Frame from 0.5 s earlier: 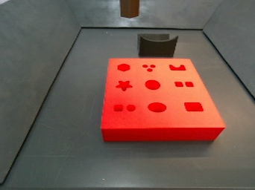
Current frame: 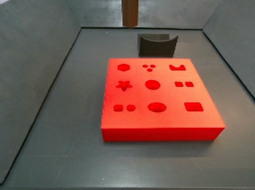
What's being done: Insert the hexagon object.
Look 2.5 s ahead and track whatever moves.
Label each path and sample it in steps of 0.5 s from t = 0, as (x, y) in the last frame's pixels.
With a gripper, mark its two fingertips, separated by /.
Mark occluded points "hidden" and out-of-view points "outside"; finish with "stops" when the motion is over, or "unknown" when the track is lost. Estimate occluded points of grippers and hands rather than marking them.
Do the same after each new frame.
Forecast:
brown hexagonal peg: (130, 2) (129, 17) (128, 31) (126, 43) (123, 50) (123, 55)
robot gripper: outside outside outside (118, 41)/(135, 41) (115, 47)/(131, 47) (116, 52)/(131, 52)

